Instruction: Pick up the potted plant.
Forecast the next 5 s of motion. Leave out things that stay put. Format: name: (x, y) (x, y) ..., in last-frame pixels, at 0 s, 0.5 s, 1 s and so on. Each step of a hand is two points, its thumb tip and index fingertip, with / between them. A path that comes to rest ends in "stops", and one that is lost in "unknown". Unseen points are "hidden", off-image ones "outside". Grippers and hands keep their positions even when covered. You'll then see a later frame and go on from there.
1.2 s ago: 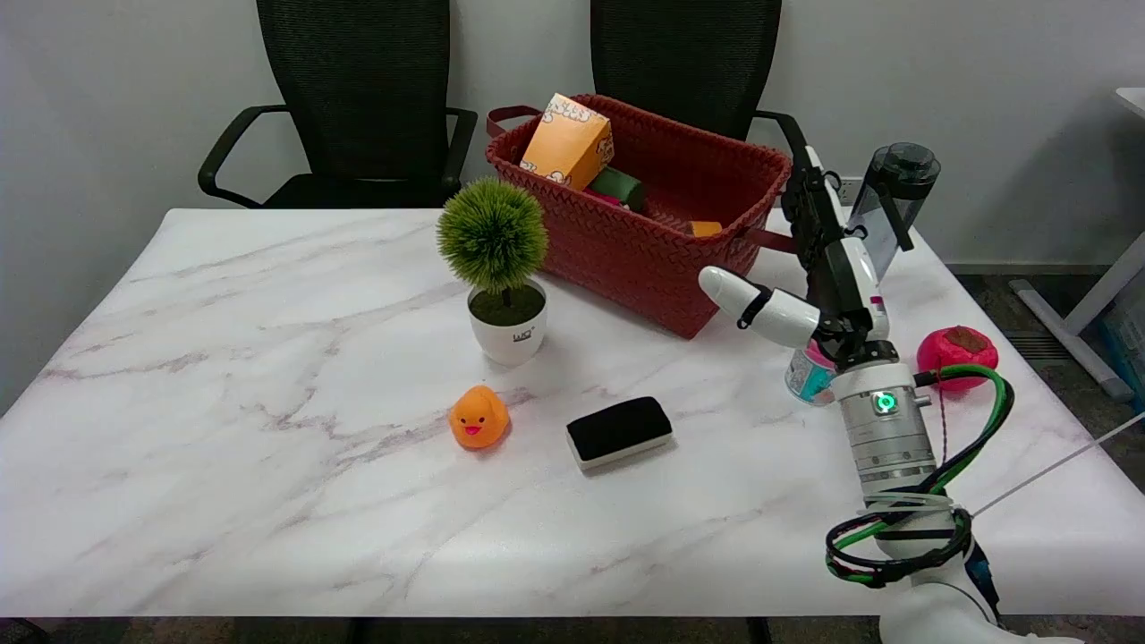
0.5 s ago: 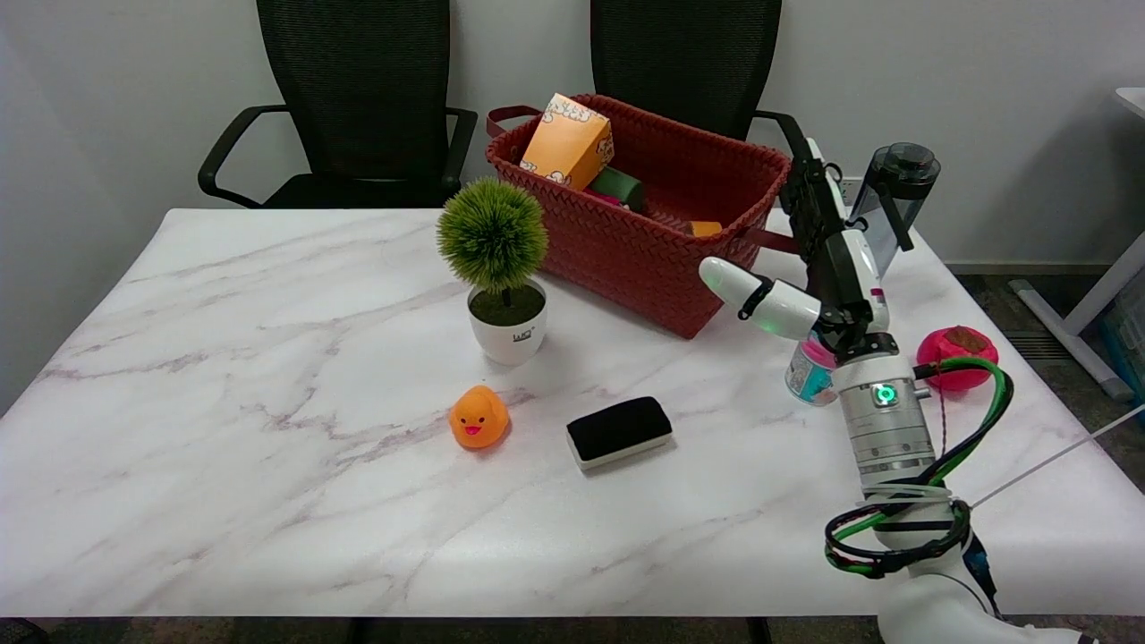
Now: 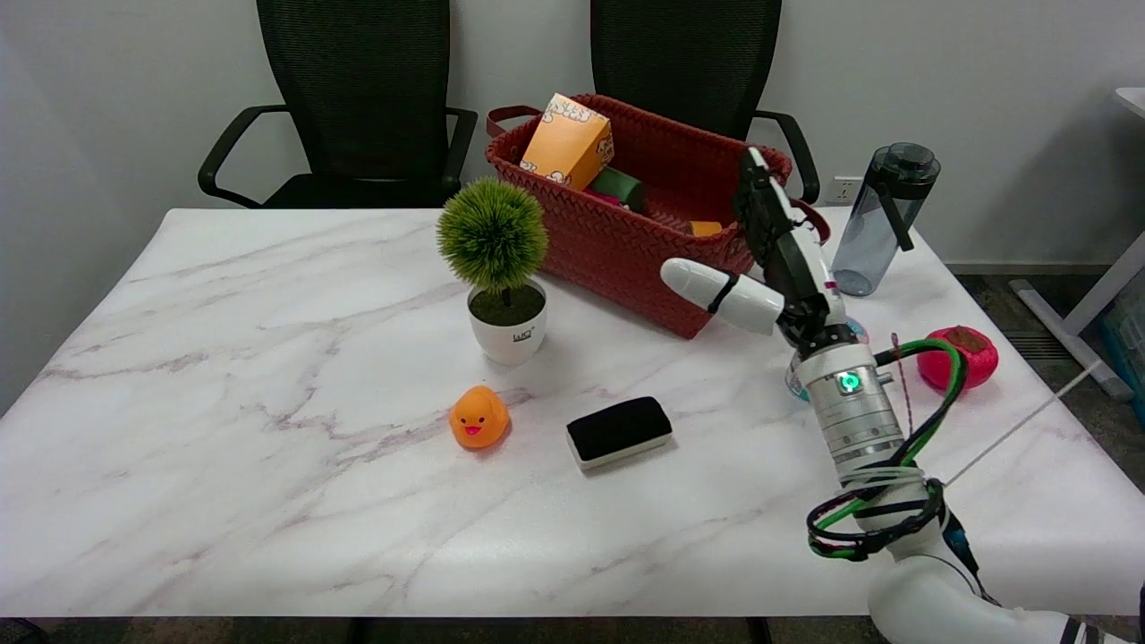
five-fingered robot hand: (666, 270)/(751, 150) (622, 278)/(694, 171) (584, 286)/(647, 187) (551, 294)/(607, 201) (534, 303)/(589, 216) (522, 314)/(576, 230) (510, 324)/(564, 245) (498, 330)/(551, 256) (485, 337)/(539, 264) (476, 339)/(536, 263) (470, 336)/(537, 258)

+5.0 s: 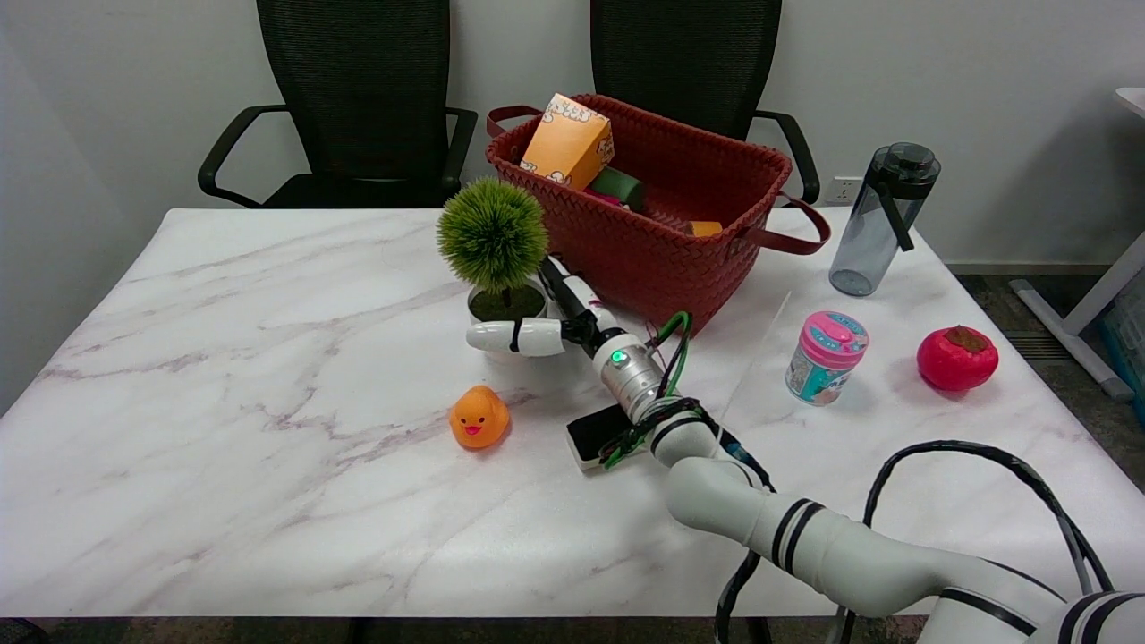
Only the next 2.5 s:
green plant in white pot: (499, 270) (497, 269) (494, 269) (493, 262) (494, 248) (494, 236)
five-fingered robot hand: (470, 336)/(537, 258) (466, 339)/(533, 259) (462, 341)/(529, 261) (465, 337)/(515, 272) (466, 329)/(509, 270) (463, 320)/(508, 261)

